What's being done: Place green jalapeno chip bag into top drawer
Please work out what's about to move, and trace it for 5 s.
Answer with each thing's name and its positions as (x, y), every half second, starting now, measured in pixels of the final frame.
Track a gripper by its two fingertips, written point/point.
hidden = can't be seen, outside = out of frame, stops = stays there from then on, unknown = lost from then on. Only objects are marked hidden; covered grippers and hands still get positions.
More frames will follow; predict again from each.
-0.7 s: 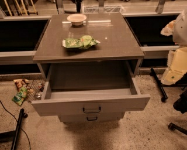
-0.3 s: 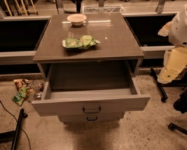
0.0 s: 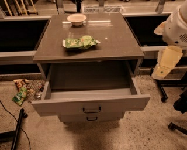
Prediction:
robot gripper with yellow fingers: (155, 77)/(155, 32) (144, 71)/(145, 29) (140, 69)/(142, 28) (127, 62)/(133, 24) (117, 58)/(125, 25) (107, 56)/(117, 29) (97, 54)/(108, 32) (95, 54)/(108, 33) (92, 53)/(105, 33) (89, 52)/(102, 34) (88, 48)/(96, 37)

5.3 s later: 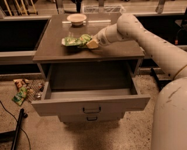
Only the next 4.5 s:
green jalapeno chip bag: (79, 41) (80, 42) (82, 43) (79, 47) (76, 57) (78, 73) (82, 76) (93, 77) (103, 79) (109, 79)
robot gripper with yellow fingers: (87, 45)/(91, 39) (88, 42)/(90, 38) (89, 41)/(91, 37) (88, 45)/(90, 41) (86, 54)/(88, 48) (88, 71)/(90, 64) (91, 75)/(94, 69) (102, 76)/(104, 71) (112, 78)/(114, 74) (117, 77)/(119, 73)

